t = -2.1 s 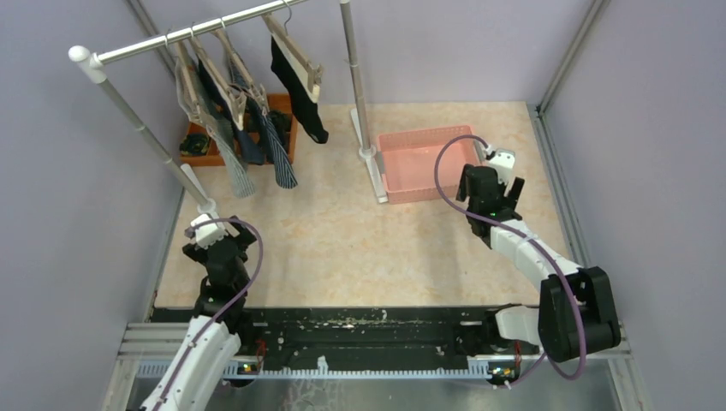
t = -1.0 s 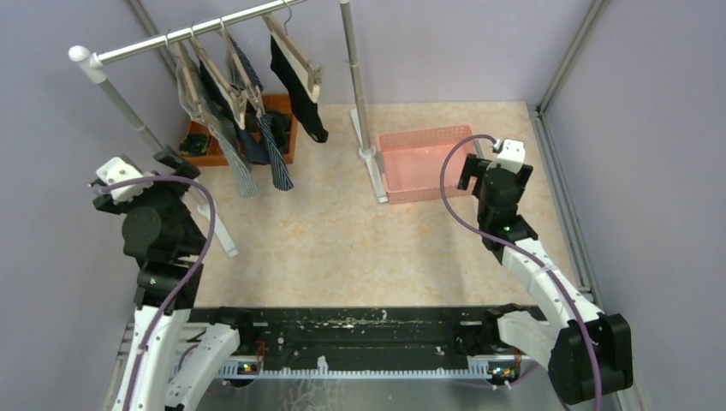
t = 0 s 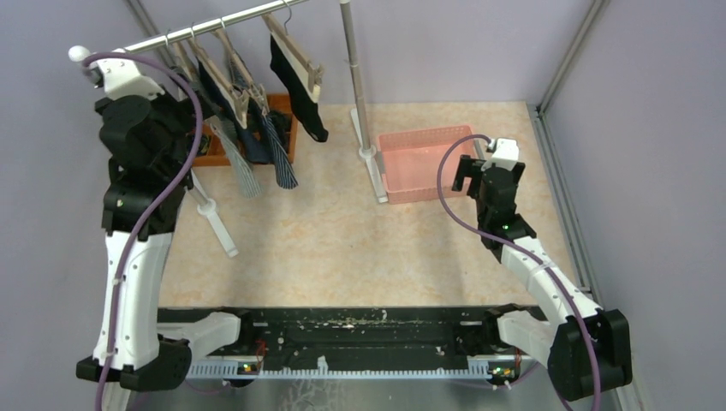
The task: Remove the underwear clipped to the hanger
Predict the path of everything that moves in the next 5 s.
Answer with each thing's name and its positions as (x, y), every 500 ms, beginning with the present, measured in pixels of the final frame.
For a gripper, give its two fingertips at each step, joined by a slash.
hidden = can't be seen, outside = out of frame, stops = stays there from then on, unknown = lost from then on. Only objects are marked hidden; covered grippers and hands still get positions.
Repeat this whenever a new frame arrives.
grey striped underwear: (222, 140) (225, 139) (227, 139) (228, 143) (228, 149) (228, 155) (233, 151) (232, 165) (228, 156) (224, 142) (221, 141)
robot's left gripper: (150, 104)/(193, 83) (147, 87)/(191, 68) (151, 90)/(194, 73) (150, 91)/(190, 73) (157, 91)/(191, 76) (163, 88)/(194, 75) (176, 105)/(211, 89) (152, 92)/(191, 72) (165, 112)/(203, 94) (155, 103)/(193, 83) (136, 83)/(176, 62)
robot's right gripper: (462, 169)/(497, 173) (462, 168)/(498, 172) (462, 168)/(498, 172) (462, 168)/(498, 172) (462, 168)/(497, 171) (459, 168)/(495, 171) (456, 165)/(492, 167) (452, 166)/(487, 168) (450, 168)/(486, 169) (446, 170)/(481, 170) (443, 172)/(478, 171)

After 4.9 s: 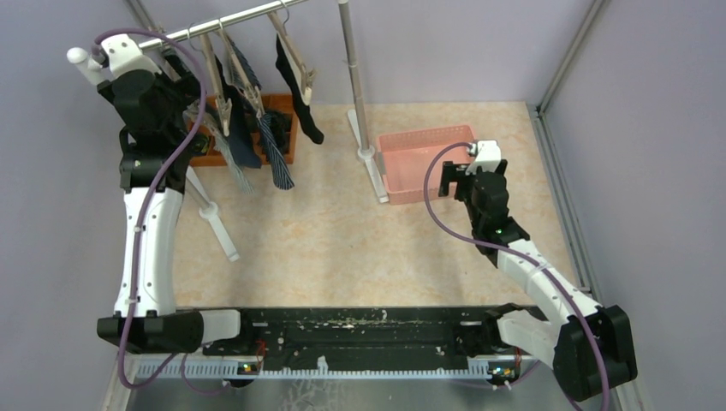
wooden clip hanger: (179, 87) (179, 88) (179, 90) (185, 91) (190, 90) (195, 87) (199, 82) (204, 82) (203, 82) (197, 85) (172, 87)
robot's left gripper: (142, 91)/(181, 70) (130, 67)/(170, 46) (169, 85)/(198, 68) (186, 100)/(204, 88) (180, 104)/(197, 92) (187, 99)/(203, 87) (195, 91)/(214, 76) (189, 91)/(206, 75) (199, 92)/(214, 73) (205, 93)/(215, 77) (185, 102)/(193, 90)

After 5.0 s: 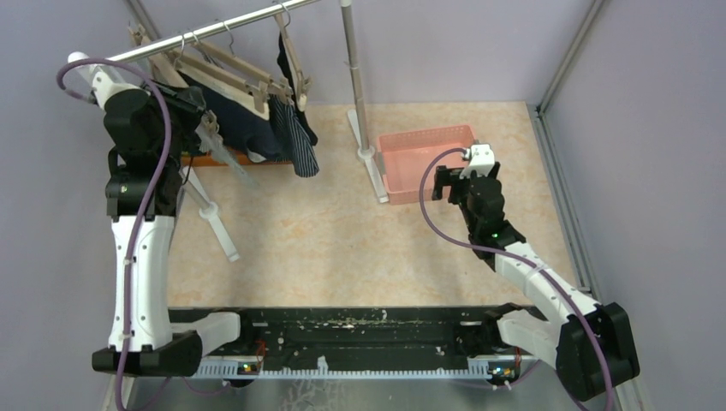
grey striped underwear: (210, 136) (184, 152) (211, 134) (215, 144) (219, 144) (218, 143) (211, 147) (212, 148) (211, 151) (214, 154) (209, 155)
wooden clip hanger: (174, 86) (154, 91) (173, 90) (178, 92) (177, 93) (172, 93) (169, 95) (162, 94) (159, 97) stops
robot's left gripper: (190, 100)/(197, 89) (174, 108)/(181, 98) (189, 112)/(204, 94) (188, 95)/(193, 90) (176, 113)/(197, 88) (159, 96)/(193, 71) (171, 120)/(204, 94) (134, 136)/(168, 105) (157, 123)/(193, 97) (161, 120)/(196, 95) (153, 119)/(189, 93)
robot's right gripper: (436, 174)/(471, 172) (435, 175)/(469, 173) (434, 175)/(468, 172) (433, 176)/(468, 173) (433, 176)/(468, 173) (424, 134)/(461, 128) (401, 65)/(430, 56) (330, 53)/(330, 52) (272, 128)/(272, 128) (299, 130)/(300, 130) (314, 116)/(314, 116)

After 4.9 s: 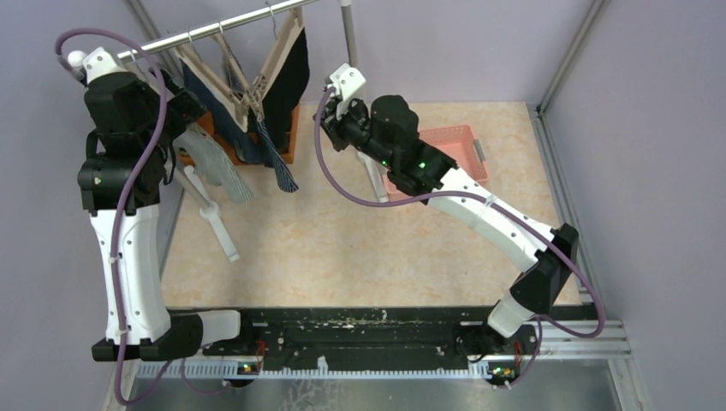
grey striped underwear: (208, 156) (215, 150) (216, 150) (217, 150) (204, 150) (202, 139) (202, 141) (200, 132) (201, 135) (230, 203) (298, 228)
wooden clip hanger: (157, 99) (159, 97) (162, 97) (164, 97) (165, 103) (166, 103) (168, 97) (168, 90) (170, 99) (214, 159) (280, 186)
robot's left gripper: (157, 122)/(192, 96) (151, 124)/(188, 98) (150, 127)/(184, 100) (154, 114)/(185, 89) (169, 103)/(174, 99) (167, 101)/(167, 101) (169, 93)/(169, 93) (171, 85)/(171, 85) (171, 105)/(171, 105) (213, 165)/(213, 165) (275, 199)/(275, 199)
robot's right gripper: (313, 116)/(314, 115) (314, 117)/(315, 117) (318, 121)/(319, 120) (321, 122)/(321, 121) (322, 122)/(322, 121) (326, 123)/(327, 122) (328, 125)/(328, 125) (333, 129)/(334, 129) (339, 125)/(339, 124) (351, 106)/(352, 105) (381, 111)/(386, 107)

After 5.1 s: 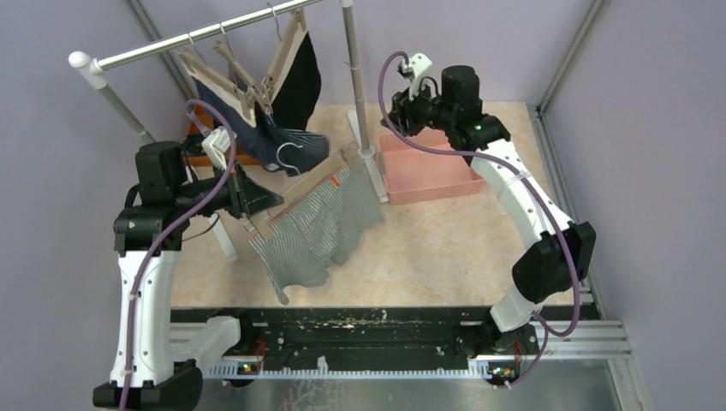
grey striped underwear: (319, 229) (333, 218) (336, 219) (339, 208) (292, 252) (315, 232) (300, 233) (316, 230) (347, 230) (367, 223) (370, 219)
wooden clip hanger: (298, 191) (319, 183) (324, 184) (325, 178) (327, 175) (321, 154) (321, 143) (323, 143) (344, 147) (350, 144) (350, 142)
robot's left gripper: (282, 198)/(282, 198) (296, 197)/(296, 197) (298, 197)/(298, 197) (300, 188)/(300, 188) (300, 189)/(300, 189) (297, 172)/(297, 172) (295, 166)/(295, 166) (296, 166)/(296, 166) (290, 157)/(299, 170) (292, 173)/(302, 185) (335, 190)/(342, 205)
robot's right gripper: (381, 121)/(391, 112) (377, 134)/(390, 112) (375, 149)/(379, 126) (365, 162)/(365, 146) (362, 159)/(362, 139) (344, 165)/(352, 144) (334, 143)/(339, 116) (318, 134)/(319, 122) (315, 130)/(316, 118) (317, 119)/(321, 108) (315, 117)/(319, 106)

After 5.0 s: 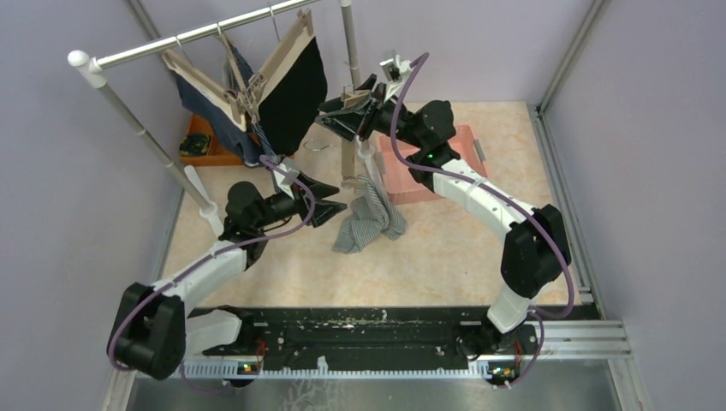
grey striped underwear: (370, 219) (371, 219) (370, 216) (369, 215) (369, 215) (369, 214) (369, 212) (359, 203) (344, 189) stops
wooden clip hanger: (349, 142) (349, 142) (352, 140) (352, 138) (352, 140) (352, 139) (351, 137) (346, 126) (335, 109) (331, 109) (327, 109)
robot's left gripper: (338, 189)/(345, 204) (343, 171)/(352, 189) (353, 185)/(353, 185) (352, 176)/(355, 186) (352, 166)/(357, 193) (351, 167)/(358, 193) (354, 182)/(354, 182) (339, 165)/(339, 165) (326, 160)/(326, 160) stops
robot's right gripper: (315, 117)/(318, 106) (313, 121)/(317, 110) (315, 118)/(319, 107) (316, 116)/(319, 104) (315, 117)/(319, 105) (315, 118)/(318, 107) (314, 117)/(318, 106) (315, 103)/(319, 91) (309, 110)/(309, 107) (305, 118)/(308, 107) (308, 114)/(312, 102)

